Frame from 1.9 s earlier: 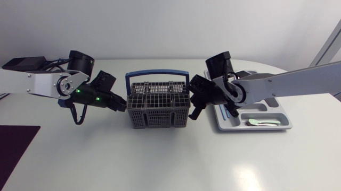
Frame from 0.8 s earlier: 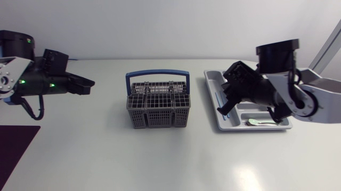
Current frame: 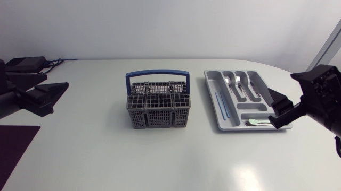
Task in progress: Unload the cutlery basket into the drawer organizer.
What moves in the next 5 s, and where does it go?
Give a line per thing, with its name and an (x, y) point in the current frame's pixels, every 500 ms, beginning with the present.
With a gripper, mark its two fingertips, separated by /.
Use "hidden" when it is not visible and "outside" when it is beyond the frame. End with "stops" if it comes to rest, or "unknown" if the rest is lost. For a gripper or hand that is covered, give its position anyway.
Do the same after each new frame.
robot's left gripper: (51, 81)/(73, 90) (33, 85)/(63, 95) (39, 103)/(69, 110) (43, 116)/(73, 119) (45, 119)/(75, 121) stops
robot's right gripper: (266, 91)/(290, 77) (289, 97)/(331, 82) (281, 108)/(320, 100) (270, 116)/(303, 115) (268, 118)/(298, 118) stops

